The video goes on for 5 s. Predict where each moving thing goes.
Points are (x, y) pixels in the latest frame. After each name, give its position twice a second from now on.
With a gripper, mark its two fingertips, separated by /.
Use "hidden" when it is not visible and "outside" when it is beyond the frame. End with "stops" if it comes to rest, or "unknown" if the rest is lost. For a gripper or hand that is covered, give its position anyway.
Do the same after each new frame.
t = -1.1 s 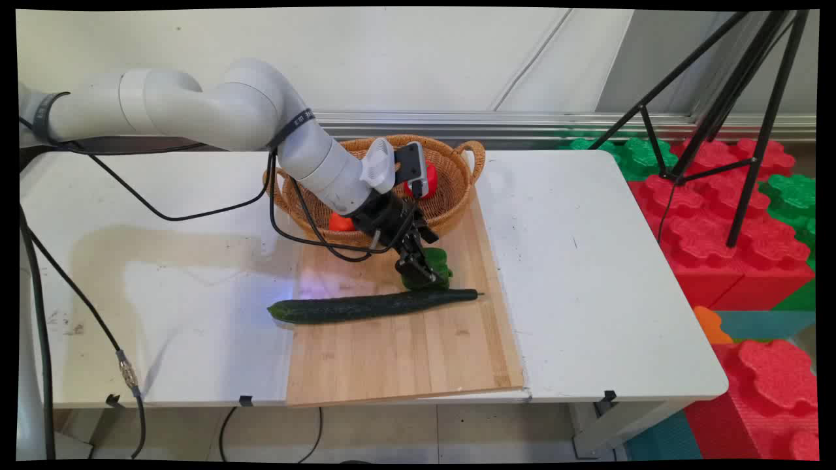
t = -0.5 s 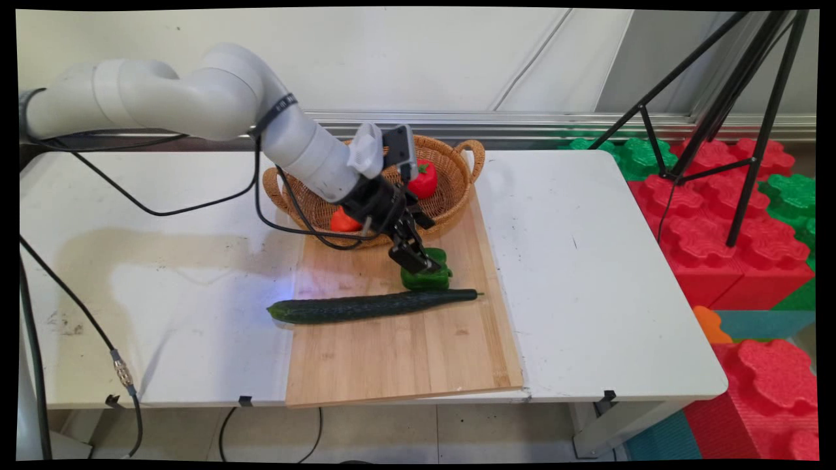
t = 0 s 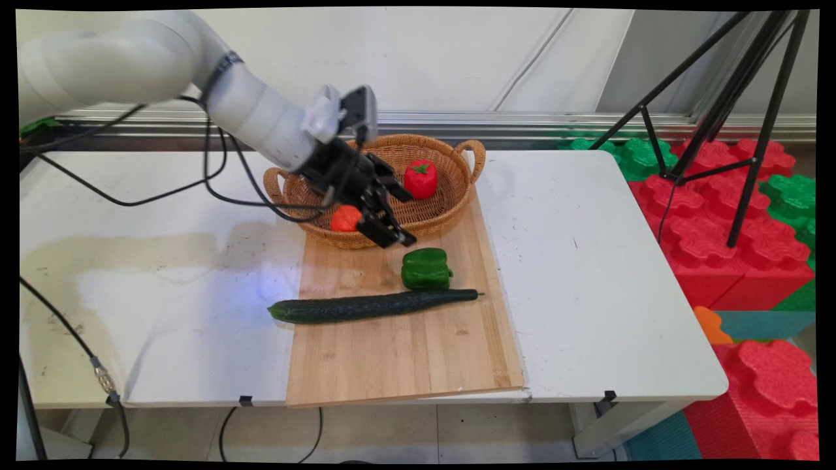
brown potato: hidden hidden (332, 178) (332, 178) (332, 178) (332, 178) (332, 178) (333, 178) (336, 176) (336, 165) (336, 153)
black robot gripper: (413, 242)/(410, 198) (376, 219)/(375, 176) (334, 197)/(333, 155) (310, 177)/(305, 138) (315, 180)/(308, 143) (324, 186)/(315, 151) (330, 190)/(322, 156) (333, 191)/(325, 160) (334, 186)/(328, 160) (333, 176)/(327, 149) (331, 165)/(326, 138)

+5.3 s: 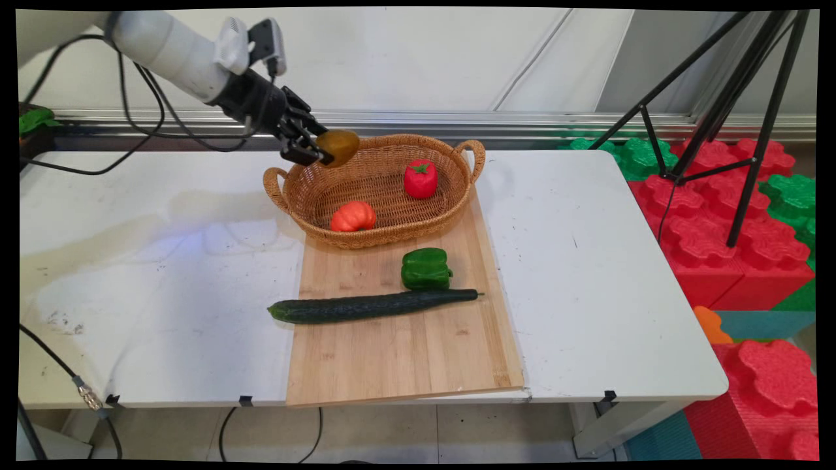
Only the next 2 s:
brown potato: (336, 148) (328, 163) (325, 196) (328, 231) (340, 255)
black robot gripper: (330, 159)/(325, 132) (318, 175)/(319, 147) (311, 206)/(317, 176) (313, 243)/(321, 211) (326, 268)/(334, 235)

